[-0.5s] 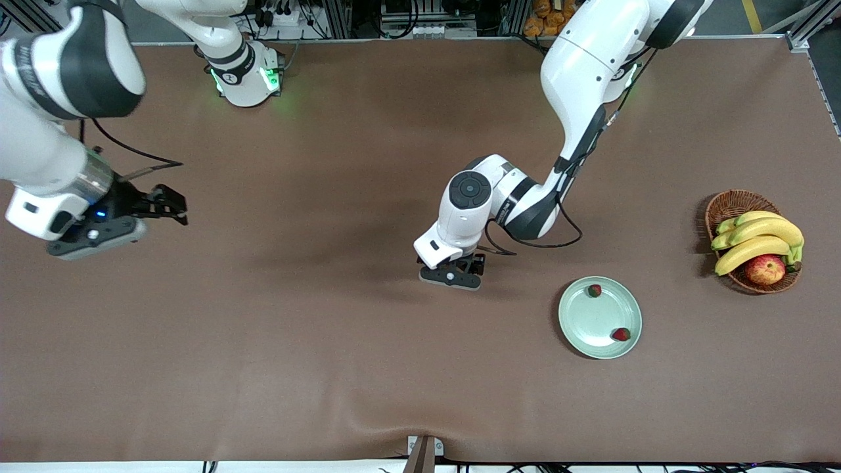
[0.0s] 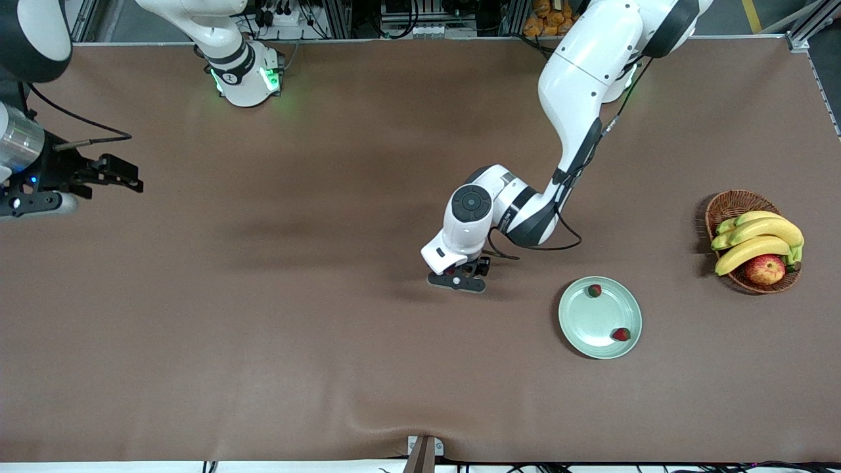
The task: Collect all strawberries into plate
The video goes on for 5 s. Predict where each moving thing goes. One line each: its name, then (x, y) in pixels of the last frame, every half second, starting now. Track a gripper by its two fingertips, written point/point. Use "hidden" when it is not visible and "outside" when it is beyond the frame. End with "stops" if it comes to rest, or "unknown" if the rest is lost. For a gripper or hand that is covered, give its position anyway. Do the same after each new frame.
robot's left gripper: (447, 263)/(477, 267) (448, 264)/(473, 267) (446, 261)/(470, 264) (450, 262)/(466, 265) (468, 274)/(481, 276) (524, 285)/(538, 287) (584, 296)/(598, 300) (587, 300)/(616, 308) (591, 304)/(630, 314) (604, 310)/(645, 320) (657, 313)/(702, 320)
robot's right gripper: (94, 195)/(141, 189) (82, 158)/(131, 156) (72, 156)/(122, 154) (50, 150)/(105, 150) (44, 146)/(100, 148) stops

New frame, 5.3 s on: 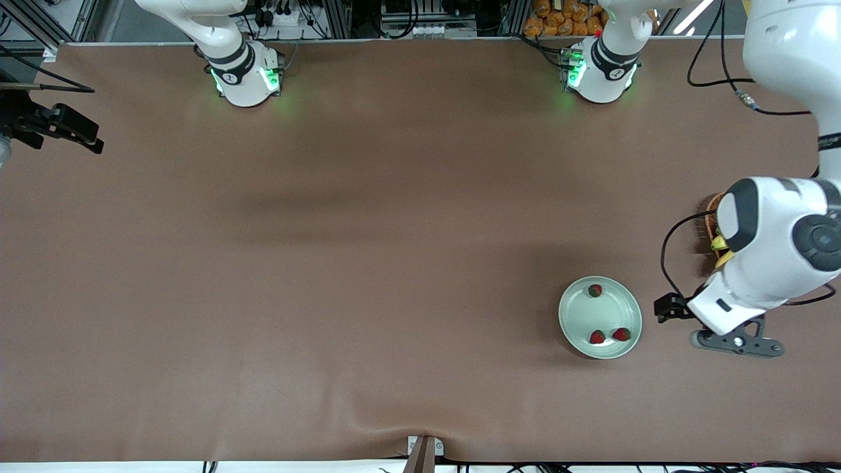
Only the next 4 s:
robot's left gripper: (666, 314)/(713, 320) (674, 277)/(726, 281) (695, 215)/(753, 215) (708, 164)/(770, 163) (723, 176)/(783, 175) (743, 172)/(806, 171) (738, 172)/(800, 172) stops

